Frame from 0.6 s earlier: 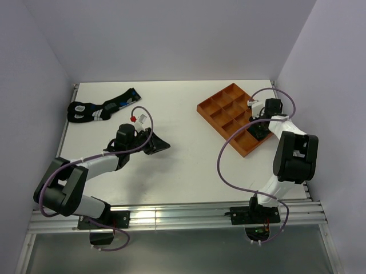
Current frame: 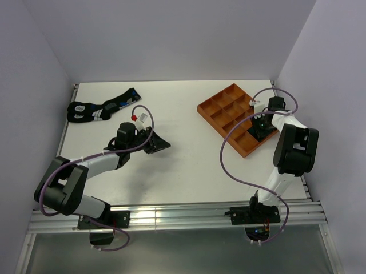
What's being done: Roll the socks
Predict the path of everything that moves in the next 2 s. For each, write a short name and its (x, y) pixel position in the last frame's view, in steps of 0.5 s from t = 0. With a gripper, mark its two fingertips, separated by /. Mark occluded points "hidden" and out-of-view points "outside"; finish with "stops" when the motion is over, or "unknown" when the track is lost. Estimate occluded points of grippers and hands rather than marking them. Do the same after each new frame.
robot's left gripper: (168, 146)/(170, 145) (168, 145)/(170, 144) (168, 144)/(170, 144) (163, 140)/(165, 139) (157, 140)/(159, 139)
robot's right gripper: (256, 137)/(259, 136) (255, 138)/(261, 135) (255, 137)/(266, 134) (252, 125)/(267, 120) (231, 127)/(246, 115)

